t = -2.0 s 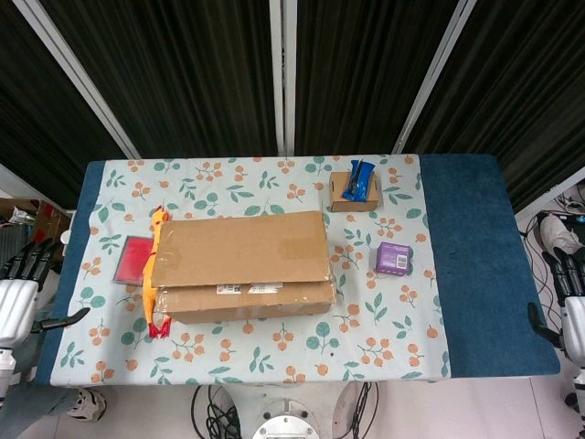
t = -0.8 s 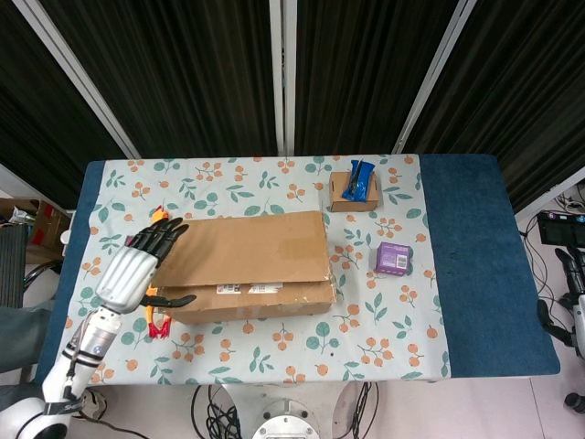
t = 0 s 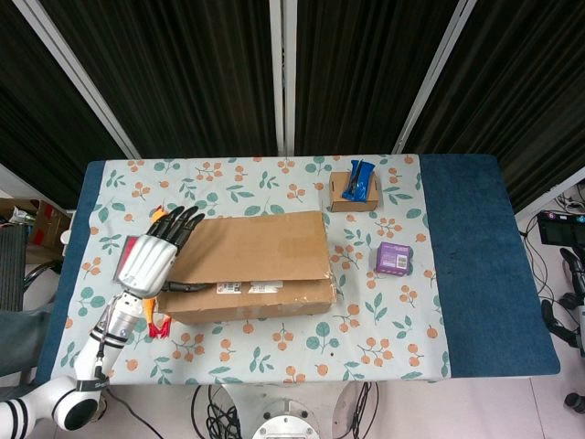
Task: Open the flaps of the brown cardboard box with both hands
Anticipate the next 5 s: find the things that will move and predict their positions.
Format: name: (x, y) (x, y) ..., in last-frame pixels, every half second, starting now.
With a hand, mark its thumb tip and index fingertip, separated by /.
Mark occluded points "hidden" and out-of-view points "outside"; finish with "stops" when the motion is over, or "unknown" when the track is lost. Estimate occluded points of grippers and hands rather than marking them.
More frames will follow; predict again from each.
large brown cardboard box: (245, 267) (245, 262) (245, 267) (245, 267) (245, 267) (245, 267) (245, 267) (245, 268) (243, 270) (241, 278) (243, 300)
left hand: (210, 285)/(204, 215) (194, 215)/(179, 152) (167, 171)/(150, 103) (121, 267)/(101, 198) (83, 320)/(49, 254) (75, 325)/(37, 262) (75, 324)/(38, 262) (77, 324)/(38, 262) (79, 321)/(40, 259) (81, 320)/(43, 257) (85, 322)/(48, 257)
right hand: (545, 300)/(561, 249) (542, 300)/(558, 248) (533, 296)/(547, 244) (457, 251)/(445, 203) (341, 222)/(305, 189) (289, 234)/(258, 207) (290, 238)/(263, 212) (292, 238)/(265, 213) (292, 239)/(263, 216) (298, 278)/(283, 277) (321, 317)/(295, 310)

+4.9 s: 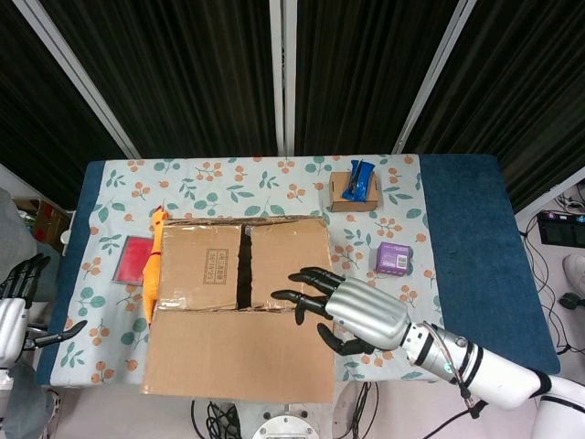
large brown cardboard box: (242, 307) (245, 280) (245, 280) (245, 280) (246, 280) (247, 279) (248, 279) (258, 275) (260, 276) (255, 279) (255, 279)
left hand: (86, 322)/(49, 257) (81, 322)/(43, 258) (76, 319)/(37, 256) (72, 317)/(31, 255) (70, 317)/(29, 254) (73, 316)/(34, 252) (89, 313)/(52, 249) (106, 312)/(73, 245) (123, 306)/(96, 236) (184, 293)/(181, 230) (241, 306)/(252, 255)
right hand: (320, 326)/(299, 323) (316, 292)/(278, 272) (272, 292)/(249, 275) (255, 290)/(239, 278) (254, 288)/(240, 271) (258, 280)/(244, 257) (296, 269)/(282, 251) (350, 261)/(334, 252) (404, 252)/(378, 238) (458, 240)/(425, 203) (485, 239)/(454, 194)

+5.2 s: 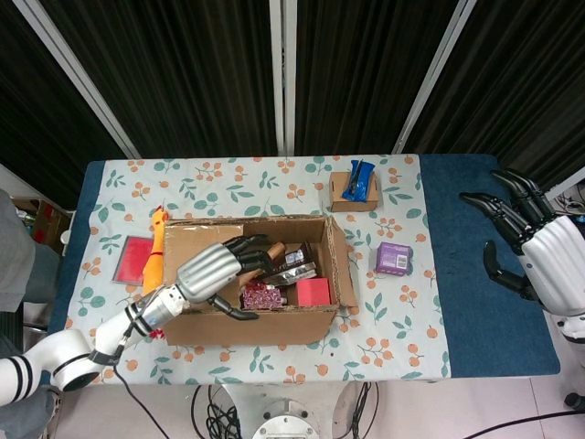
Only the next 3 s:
large brown cardboard box: (255, 279) (254, 279) (251, 278) (248, 277) (245, 278) (220, 273) (244, 278)
left hand: (258, 316)/(271, 270) (249, 321)/(254, 278) (239, 319)/(238, 276) (220, 305)/(218, 257) (174, 285)/(151, 251) (112, 261)/(87, 243) (75, 301)/(42, 234)
right hand: (490, 241)/(460, 195) (484, 241)/(455, 195) (483, 241)/(453, 195) (478, 241)/(449, 194) (463, 243)/(432, 197) (456, 245)/(427, 198) (521, 290)/(515, 240)

